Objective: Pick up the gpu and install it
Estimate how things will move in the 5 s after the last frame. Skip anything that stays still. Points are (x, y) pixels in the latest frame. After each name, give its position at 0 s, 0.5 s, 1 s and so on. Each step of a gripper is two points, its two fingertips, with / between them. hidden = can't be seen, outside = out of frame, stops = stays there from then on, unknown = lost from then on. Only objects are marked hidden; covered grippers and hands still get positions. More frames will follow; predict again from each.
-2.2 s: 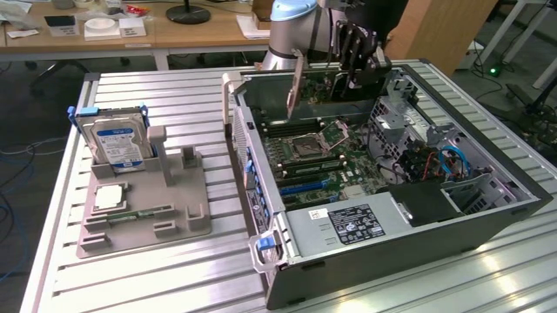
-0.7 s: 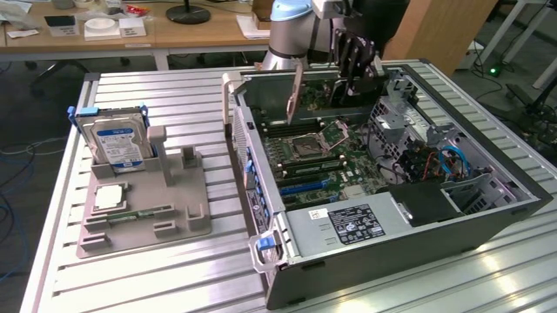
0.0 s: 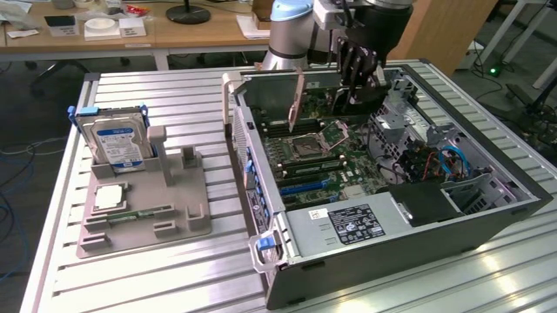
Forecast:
graphics card with metal bracket: (336, 101) (338, 106) (339, 112) (339, 117) (337, 120) (335, 123) (333, 125) (332, 127) (330, 129) stops
gripper: (343, 104)/(348, 111) (345, 108)/(349, 116) (348, 115)/(352, 122) (347, 119)/(351, 127) (345, 123)/(349, 130) (342, 126)/(346, 134) (341, 128)/(346, 135) (339, 129)/(343, 137) stops

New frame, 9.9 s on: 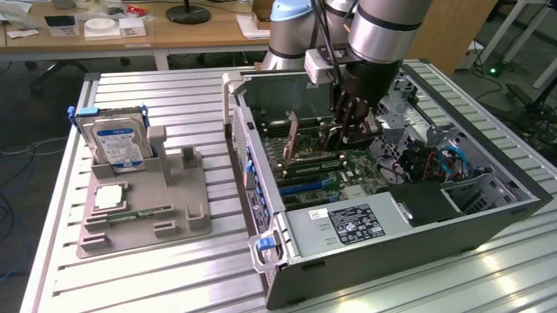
graphics card with metal bracket: (326, 137) (323, 140) (321, 142) (320, 144) (319, 146) (318, 147) (317, 148) stops
gripper: (336, 139)/(340, 147) (332, 141)/(336, 149) (332, 144)/(336, 152) (332, 146)/(335, 154) (330, 147)/(333, 155) (329, 148)/(333, 156) (328, 150)/(331, 158) stops

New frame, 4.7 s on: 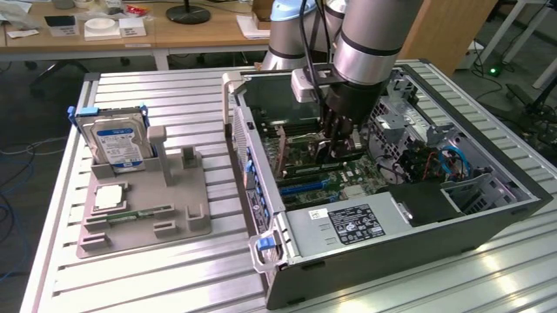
graphics card with metal bracket: (316, 151) (316, 152) (315, 153) (315, 154) (314, 154) (314, 156) (312, 158) (311, 159) (310, 161) stops
gripper: (327, 153)/(330, 161) (327, 153)/(330, 161) (327, 154)/(330, 162) (326, 154)/(330, 162) (325, 154)/(329, 162) (324, 158)/(327, 166) (321, 159)/(324, 167) (320, 161)/(323, 169) (318, 163)/(322, 171) stops

